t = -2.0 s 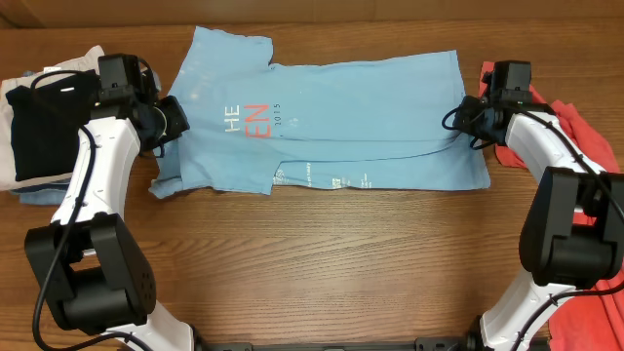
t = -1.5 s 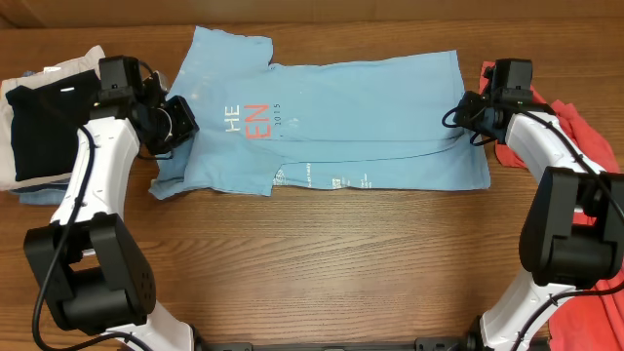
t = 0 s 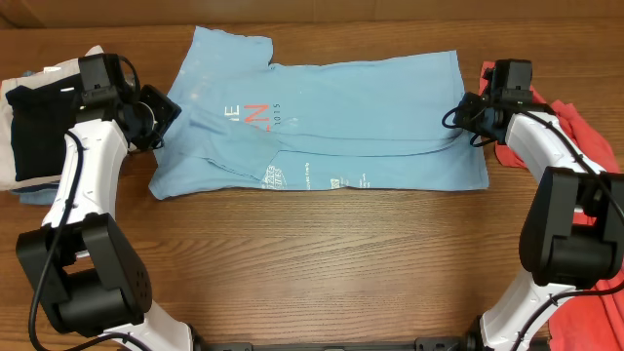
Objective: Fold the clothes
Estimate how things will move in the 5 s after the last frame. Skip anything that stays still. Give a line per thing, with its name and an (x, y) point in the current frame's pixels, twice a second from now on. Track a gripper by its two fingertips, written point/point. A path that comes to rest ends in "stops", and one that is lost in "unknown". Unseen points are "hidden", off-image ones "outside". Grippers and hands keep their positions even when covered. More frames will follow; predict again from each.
light blue printed T-shirt: (308, 120) (308, 120) (308, 120) (308, 120) (308, 120) (308, 120) (313, 126) (326, 140) (331, 145) (331, 145) (327, 150)
robot's left gripper: (166, 124)/(177, 108) (169, 156)/(184, 142) (179, 187)/(194, 175) (183, 202)/(198, 190) (180, 207)/(194, 196) (178, 210)/(192, 200) (182, 213)/(182, 213) (169, 246)/(170, 246) (169, 221)/(186, 205) (172, 194)/(188, 181) (177, 204)/(177, 204)
robot's right gripper: (461, 114)/(469, 117) (460, 109)/(474, 115) (458, 131)/(471, 136) (468, 117)/(471, 118) (469, 146)/(484, 153) (466, 170)/(485, 178) (472, 190)/(474, 191) (492, 233)/(495, 235) stops

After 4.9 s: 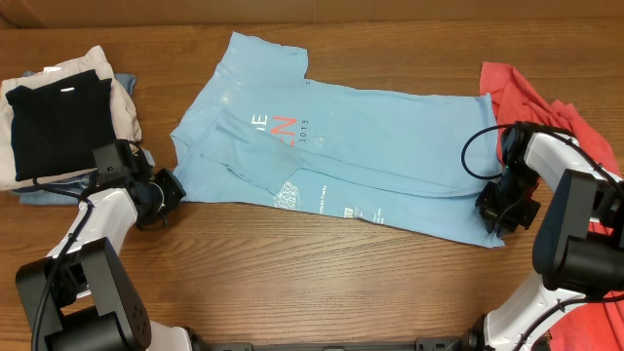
light blue printed T-shirt: (331, 145) (312, 169) (306, 177) (306, 178) (306, 178) (306, 178) (301, 182) (292, 186) stops
robot's left gripper: (178, 196)/(178, 196) (137, 235)/(137, 234) (133, 249)/(134, 247) (108, 239)/(120, 221) (144, 193)/(161, 180) (176, 203)/(193, 194) (164, 220)/(177, 211) (156, 226)/(171, 214) (129, 136)/(160, 121) (150, 118)/(178, 109) (154, 123)/(183, 116)
robot's right gripper: (491, 231)/(498, 234) (491, 231)/(498, 234) (490, 232)/(498, 235) (490, 210)/(509, 220) (457, 201)/(475, 209) (445, 189)/(465, 196) stops

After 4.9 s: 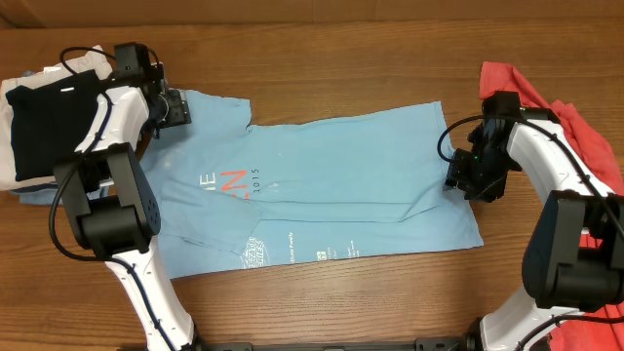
light blue printed T-shirt: (291, 186) (291, 186) (292, 187) (292, 187) (292, 187) (292, 187) (291, 190) (290, 201) (290, 214) (292, 219) (294, 220)
robot's left gripper: (155, 121)/(184, 115) (169, 121)/(175, 120) (174, 133)/(174, 133) (180, 136)/(181, 136) (181, 137)/(182, 137) (182, 138)/(182, 137) (179, 131)/(179, 131) (172, 140)/(172, 140) (150, 173)/(150, 173) (146, 193)/(147, 193) (158, 222)/(159, 222)
robot's right gripper: (445, 189)/(465, 197) (445, 188)/(465, 196) (446, 127)/(467, 134) (436, 110)/(455, 116) (431, 104)/(446, 107) (433, 108)/(434, 108) (441, 122)/(441, 122) (462, 124)/(462, 124) (473, 163)/(474, 163) (480, 173)/(483, 174) (481, 181)/(483, 181)

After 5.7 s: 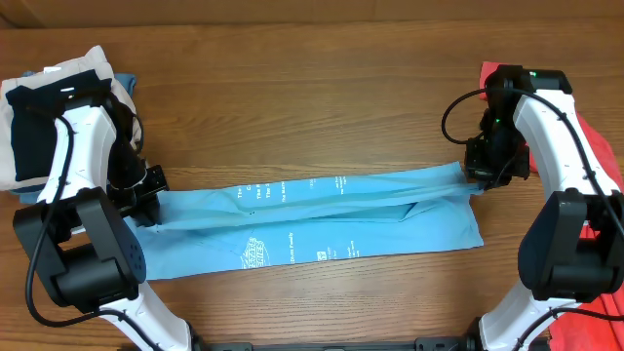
light blue printed T-shirt: (297, 222) (297, 222) (297, 222) (297, 222) (297, 222) (297, 222) (297, 222) (298, 218) (302, 197) (303, 193) (311, 193)
robot's left gripper: (159, 224)/(159, 224) (159, 227)/(159, 226) (161, 233)/(161, 233) (151, 241)/(173, 232) (152, 232)/(172, 223) (159, 226)/(179, 218) (164, 225)/(184, 217) (178, 234)/(189, 229) (177, 187)/(183, 184) (178, 186)/(194, 179) (174, 175)/(190, 168)
robot's right gripper: (482, 188)/(484, 188) (478, 188)/(489, 190) (478, 187)/(489, 189) (476, 187)/(490, 189) (461, 189)/(490, 194) (447, 203)/(476, 210) (447, 210)/(466, 214) (452, 211)/(458, 213) (451, 202)/(457, 204) (451, 194)/(455, 195) (464, 192)/(464, 192)

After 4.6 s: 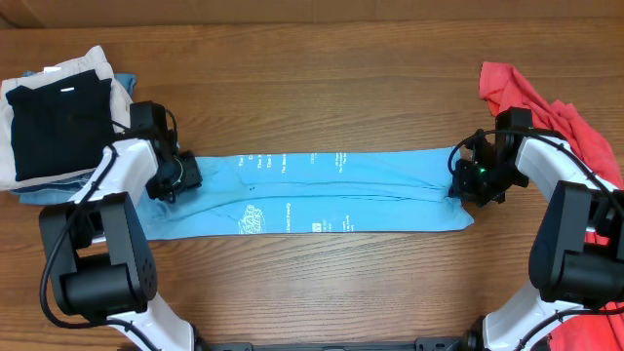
light blue printed T-shirt: (303, 193) (313, 193) (322, 193) (306, 193) (298, 193) (295, 193) (295, 193) (295, 193) (295, 193) (280, 192) (253, 189)
robot's left gripper: (179, 190)/(195, 183) (173, 176)/(189, 169) (172, 180)/(189, 172) (172, 182)/(189, 174) (172, 182)/(189, 174) (171, 182)/(190, 174) (171, 182)/(190, 174) (168, 190)/(194, 179) (164, 195)/(195, 183) (174, 207)/(200, 197) (194, 200)/(195, 200)
robot's right gripper: (452, 194)/(454, 195) (477, 191)/(478, 191) (477, 164)/(477, 164) (392, 167)/(393, 167) (357, 169)/(358, 169) (346, 181)/(347, 180) (330, 179)/(350, 174) (346, 175)/(367, 170) (381, 165)/(404, 164) stops

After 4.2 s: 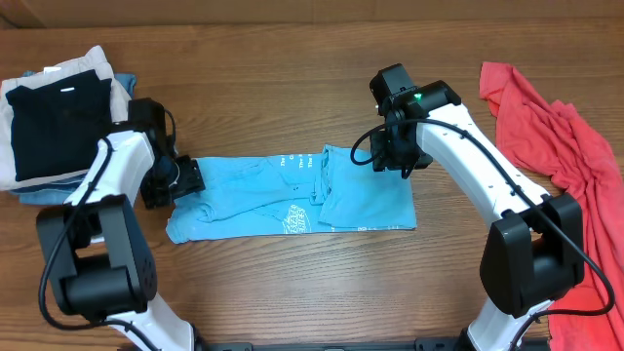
light blue printed T-shirt: (295, 193) (269, 191) (243, 189) (216, 186) (238, 190) (259, 193) (267, 195) (270, 195) stops
robot's left gripper: (168, 202)/(198, 190) (187, 203)/(199, 197) (177, 205)/(178, 205) (123, 160)/(124, 160) (187, 156)/(188, 156) (230, 158)/(231, 158) (264, 155)/(264, 155) (276, 156)/(277, 155) (285, 162)/(286, 162) (287, 171)/(307, 169) (267, 169)/(288, 169)
robot's right gripper: (380, 165)/(404, 164) (381, 165)/(404, 164) (389, 163)/(412, 162) (413, 160)/(438, 160) (411, 164)/(436, 163) (411, 165)/(437, 165) (412, 168)/(438, 168) stops

